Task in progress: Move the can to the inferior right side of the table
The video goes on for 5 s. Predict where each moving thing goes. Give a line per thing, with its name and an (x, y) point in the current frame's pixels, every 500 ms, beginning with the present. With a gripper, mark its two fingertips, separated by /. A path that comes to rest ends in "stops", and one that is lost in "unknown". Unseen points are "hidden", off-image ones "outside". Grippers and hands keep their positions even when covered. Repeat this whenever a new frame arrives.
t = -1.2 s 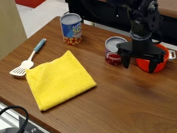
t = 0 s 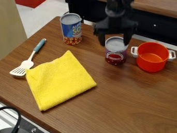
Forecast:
purple cherries can: (116, 51) (116, 51) (116, 51) (116, 51) (116, 51) (114, 53) (108, 59) (106, 68) (118, 83) (123, 98) (124, 105)
black robot gripper: (103, 46)/(126, 46) (104, 31)/(127, 29) (105, 25)/(126, 23) (105, 26)/(124, 25) (104, 35)/(124, 34) (102, 44)/(122, 44) (96, 49)/(116, 50) (93, 58)/(114, 58) (104, 76)/(127, 73) (109, 89)/(134, 87) (110, 94)/(136, 91)

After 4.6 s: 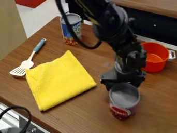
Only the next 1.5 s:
purple cherries can: (124, 101) (124, 105) stops
black robot gripper: (110, 92)/(135, 89) (111, 92)/(137, 89) (116, 78)/(141, 77) (118, 70)/(142, 72)

